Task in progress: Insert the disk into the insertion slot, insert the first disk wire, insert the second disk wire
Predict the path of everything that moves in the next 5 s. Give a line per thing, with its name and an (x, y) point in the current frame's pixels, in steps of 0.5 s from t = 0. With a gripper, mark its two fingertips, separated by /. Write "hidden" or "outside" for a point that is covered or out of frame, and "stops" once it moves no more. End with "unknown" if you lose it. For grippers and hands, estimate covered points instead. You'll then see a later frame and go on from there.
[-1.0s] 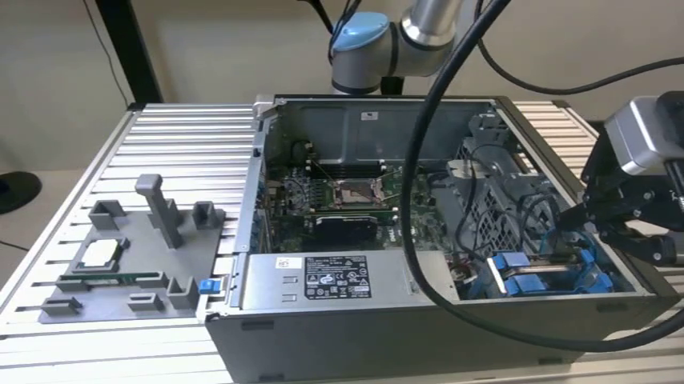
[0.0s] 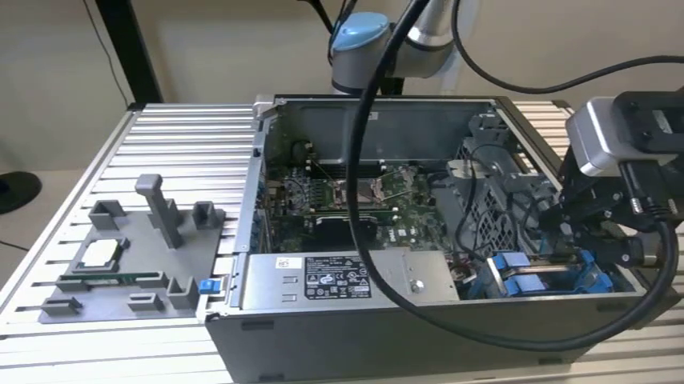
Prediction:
gripper: (548, 222)/(548, 222) (546, 225)/(546, 225) (547, 229)/(547, 229) (555, 235)/(555, 235) (559, 242)/(559, 242) (560, 244)/(560, 244) (560, 244)/(560, 244) (560, 245)/(560, 245) (561, 250)/(561, 250) (558, 252)/(558, 252) (552, 247)/(552, 247)

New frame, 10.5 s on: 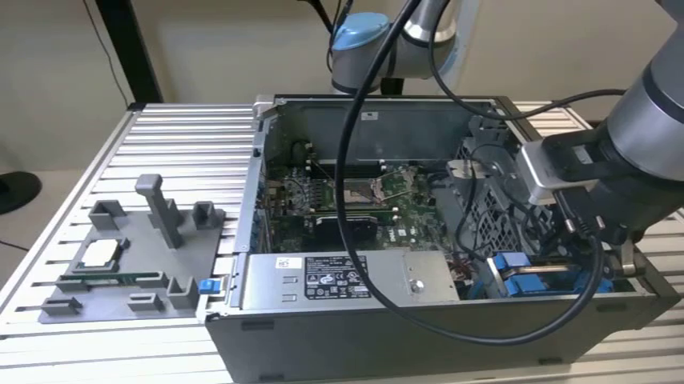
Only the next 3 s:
gripper: (551, 247)/(551, 247) (551, 247)/(551, 247) (551, 248)/(551, 248) (550, 249)/(550, 249) (549, 252)/(549, 252) (548, 254)/(548, 254) (544, 205)/(579, 278)

